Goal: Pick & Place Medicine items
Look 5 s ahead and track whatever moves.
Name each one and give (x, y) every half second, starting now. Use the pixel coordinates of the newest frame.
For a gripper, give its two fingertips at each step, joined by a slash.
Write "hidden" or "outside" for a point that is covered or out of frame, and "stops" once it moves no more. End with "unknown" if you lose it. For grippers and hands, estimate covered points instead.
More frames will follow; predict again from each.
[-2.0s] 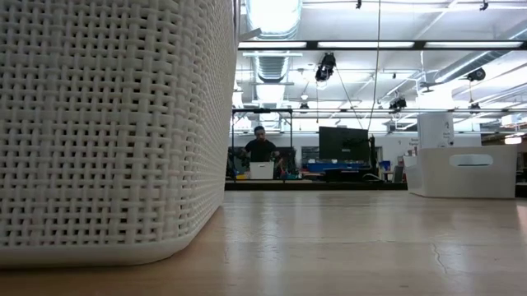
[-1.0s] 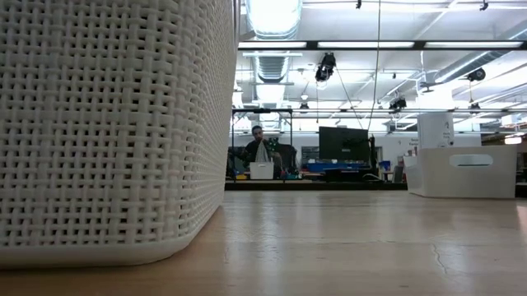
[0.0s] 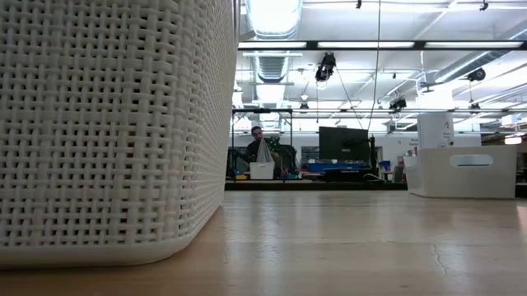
black robot gripper: outside outside outside (403, 15)/(426, 1) (420, 38)/(441, 19) (421, 46)/(441, 27) (420, 47)/(439, 29) stops

